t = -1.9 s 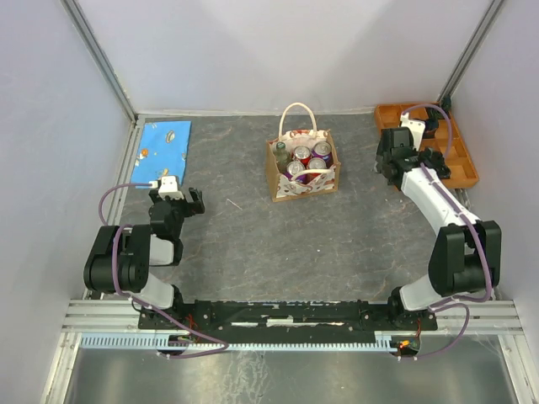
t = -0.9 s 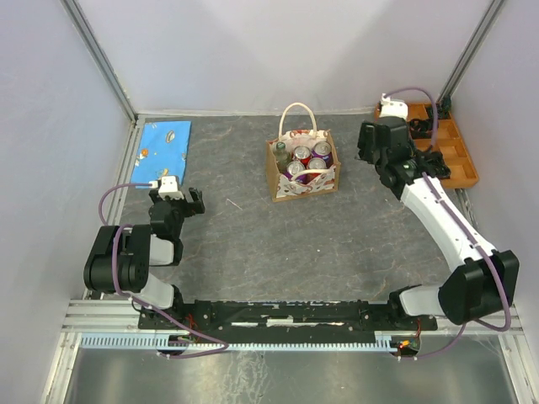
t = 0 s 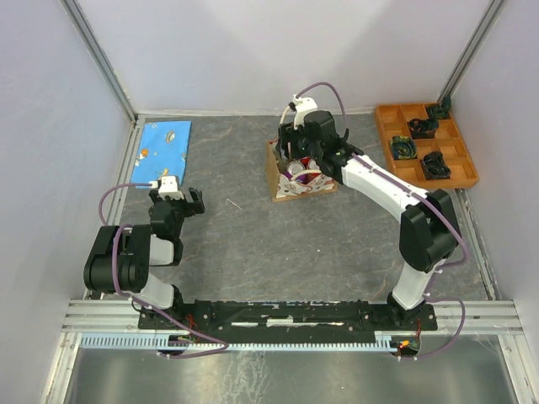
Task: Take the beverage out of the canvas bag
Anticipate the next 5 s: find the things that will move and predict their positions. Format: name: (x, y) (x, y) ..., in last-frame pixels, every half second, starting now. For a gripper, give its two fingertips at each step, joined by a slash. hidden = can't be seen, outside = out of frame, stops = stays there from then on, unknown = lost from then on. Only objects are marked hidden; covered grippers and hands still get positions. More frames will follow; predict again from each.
patterned canvas bag: (302, 165) (302, 165) (302, 165) (302, 165) (302, 164) (303, 164) (303, 164) (303, 164) (303, 164) (281, 166) (257, 167)
clear glass bottle: (282, 161) (282, 161) (282, 161) (282, 161) (284, 154) (304, 117) hidden hidden (354, 168) (327, 168) (313, 177)
red cola can: (315, 172) (315, 172) (315, 172) (315, 172) (315, 172) (315, 172) (315, 172) (315, 172) (315, 172) (293, 173) (267, 177)
purple soda can: hidden hidden hidden hidden hidden (321, 157) (321, 157) (321, 157) (321, 157) (301, 158) (277, 164)
purple soda can: (295, 175) (295, 175) (295, 175) (295, 175) (294, 174) (294, 174) (294, 174) (294, 174) (294, 174) (272, 176) (246, 176)
red cola can: (302, 160) (302, 160) hidden hidden (302, 160) (302, 160) (302, 160) (302, 160) (302, 160) (281, 161) (258, 163)
robot's right gripper: (277, 147)/(295, 142) (273, 148)/(289, 142) (276, 148)/(287, 145) (278, 145)/(283, 143) (276, 136)/(282, 133) (298, 102)/(306, 99) (357, 105)/(366, 104) (372, 157)/(380, 157) (359, 151)/(366, 151) (324, 145)/(331, 144) (304, 158)/(311, 156)

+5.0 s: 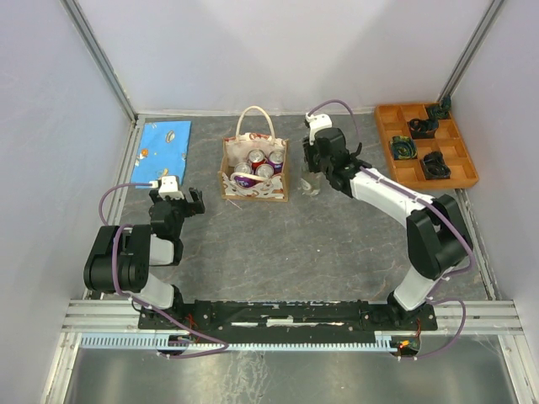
clear glass bottle: (312, 178) (329, 179) (336, 181) stops
robot's right gripper: (308, 157)/(314, 155) (327, 159)/(334, 157) (326, 159)/(354, 156) (325, 133)/(352, 130) (281, 125)/(294, 120) (254, 169)/(273, 158) (257, 180)/(277, 169) (256, 179)/(274, 170) (261, 176)/(277, 168) (268, 172)/(279, 167) (268, 170)/(282, 163)

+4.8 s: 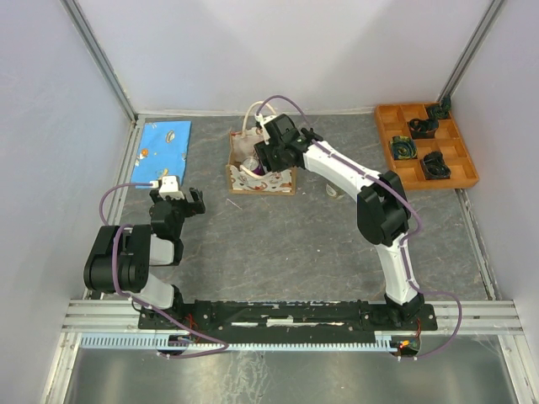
red cola can: hidden (274, 159) (280, 143) hidden hidden (358, 169) (360, 173) stops
robot's right gripper: (267, 172)/(281, 165) (268, 164)/(283, 157) (269, 136)/(285, 127) (291, 114)/(310, 107) (354, 122)/(374, 120) (352, 156)/(370, 157) (353, 165)/(371, 166) (354, 167)/(373, 170) (354, 157)/(380, 163) (331, 100)/(355, 101) (279, 131)/(287, 128)

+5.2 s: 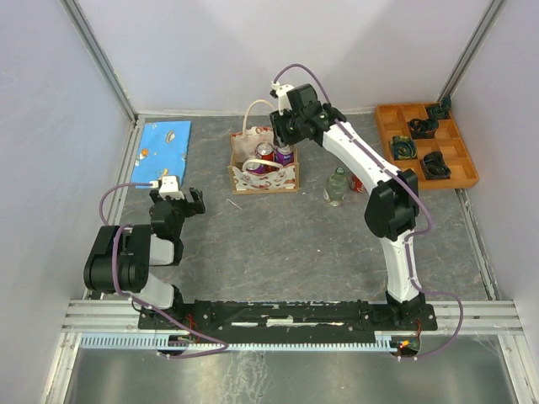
purple soda can: (285, 155) (286, 155) (287, 154) (288, 154) (288, 154) (288, 151) (287, 126) (311, 103) (332, 134) (333, 155) (331, 160)
robot's right gripper: (275, 143)/(284, 139) (274, 151)/(293, 142) (275, 153)/(295, 142) (277, 156)/(295, 146) (279, 155)/(294, 146) (279, 152)/(294, 143) (278, 119)/(296, 111) (305, 91)/(327, 84) (333, 124)/(353, 121) (325, 145)/(343, 142) (323, 154)/(340, 150)

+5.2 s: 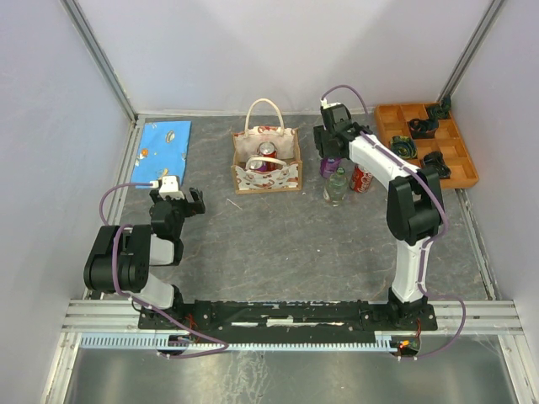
robot's right gripper: (323, 155)/(341, 152) (322, 155)/(345, 152) (318, 131)/(343, 127) (279, 113)/(303, 106) (256, 138)/(276, 130) (248, 160)/(272, 153) (246, 164)/(270, 157) (243, 171)/(266, 163) (244, 178)/(264, 170) (242, 175)/(262, 166) (243, 173)/(260, 166)

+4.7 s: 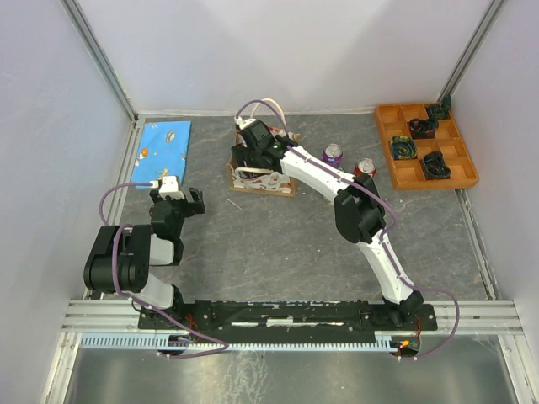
purple soda can: (252, 172) (251, 171) (251, 164) (255, 141) hidden hidden (360, 198) (357, 199) (359, 203) stops
robot's right gripper: (243, 174)/(260, 166) (242, 174)/(259, 166) (239, 168)/(256, 160) (238, 140)/(256, 133) (276, 115)/(298, 105) (360, 138)/(386, 136) (354, 192)/(377, 191) (349, 191)/(370, 193) (349, 198)/(372, 202) (354, 180)/(383, 186) (320, 112)/(344, 113)

